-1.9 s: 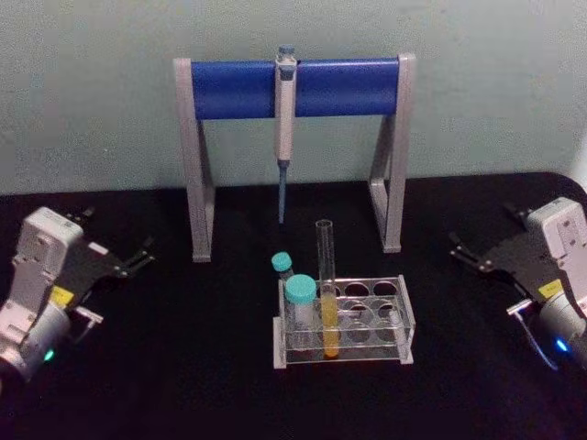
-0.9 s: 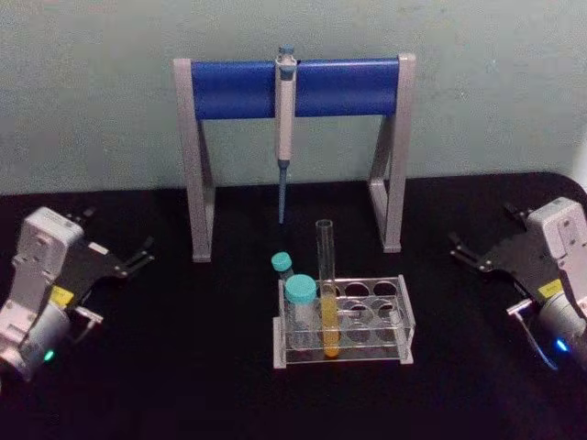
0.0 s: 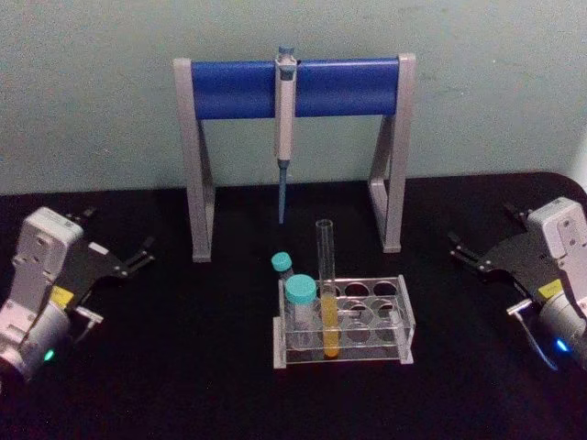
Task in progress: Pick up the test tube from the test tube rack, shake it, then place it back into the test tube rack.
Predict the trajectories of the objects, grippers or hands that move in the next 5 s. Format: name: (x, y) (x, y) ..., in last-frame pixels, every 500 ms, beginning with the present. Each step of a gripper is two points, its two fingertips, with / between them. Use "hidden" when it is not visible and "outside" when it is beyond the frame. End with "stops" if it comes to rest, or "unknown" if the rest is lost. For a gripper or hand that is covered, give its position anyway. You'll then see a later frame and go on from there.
robot's right gripper: (456, 235)/(507, 206) (453, 245)/(504, 216) (417, 278)/(464, 247) (357, 294)/(397, 258) (322, 278)/(360, 242) (308, 267)/(345, 233) (303, 267)/(339, 232) (305, 264)/(337, 234) (314, 255)/(329, 241) (318, 253)/(327, 244) (319, 251)/(328, 241)

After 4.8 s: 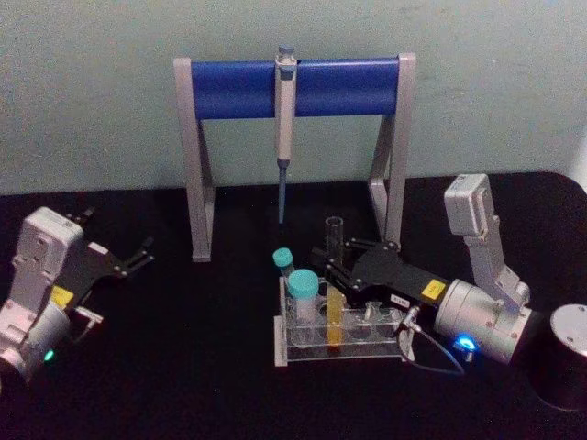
glass test tube with orange liquid: (334, 282) (334, 284) (337, 267) (348, 216) (354, 196) (370, 209) (366, 224) (347, 212) (355, 197) (350, 205) (346, 214)
robot's right gripper: (319, 250)/(328, 241) (318, 254)/(328, 244) (321, 237)/(330, 227) (335, 185)/(345, 175) (337, 163)/(348, 154) (372, 169)/(383, 160) (344, 204)/(354, 194) (332, 172)/(342, 162) (353, 160)/(364, 152) (381, 179)/(392, 171) (339, 202)/(350, 192)

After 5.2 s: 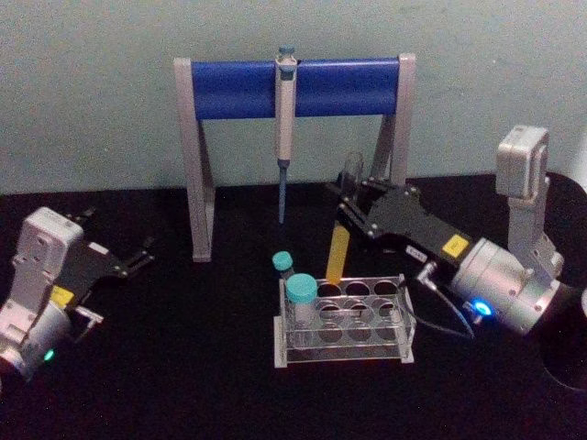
glass test tube with orange liquid: (344, 217) (355, 205) (381, 202) (370, 247) (343, 220) (355, 211) (367, 202) (365, 207) (360, 215) (350, 240) (342, 256)
robot's right gripper: (333, 184)/(343, 175) (346, 168)/(357, 159) (373, 168)/(385, 159) (354, 215)/(365, 205) (332, 185)/(342, 176) (355, 169)/(366, 161) (357, 167)/(368, 159) (356, 168)/(367, 160) (348, 183)/(358, 174) (338, 209)/(347, 199) (328, 222)/(337, 211)

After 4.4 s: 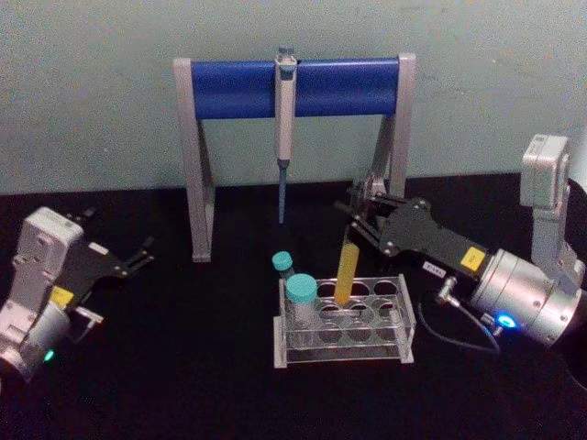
glass test tube with orange liquid: (352, 236) (343, 253) (336, 267) (331, 279) (332, 283) (333, 287) (334, 290) (328, 289) stops
robot's right gripper: (340, 204)/(349, 194) (330, 221)/(339, 210) (323, 230)/(332, 219) (315, 251)/(324, 240) (316, 258)/(325, 248) (318, 261)/(327, 251) (318, 261)/(327, 251) (317, 262)/(327, 250) (307, 271)/(334, 241) (303, 277)/(340, 237) (326, 225)/(368, 183)

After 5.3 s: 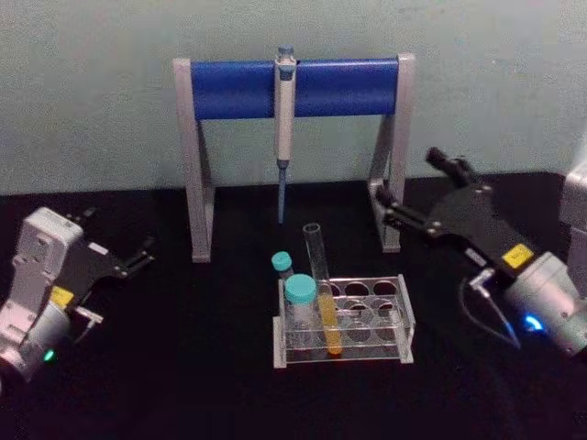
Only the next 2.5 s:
robot's right gripper: (388, 186)/(440, 151) (438, 226)/(494, 203) (436, 269)/(488, 252) (423, 284)/(473, 267) stops

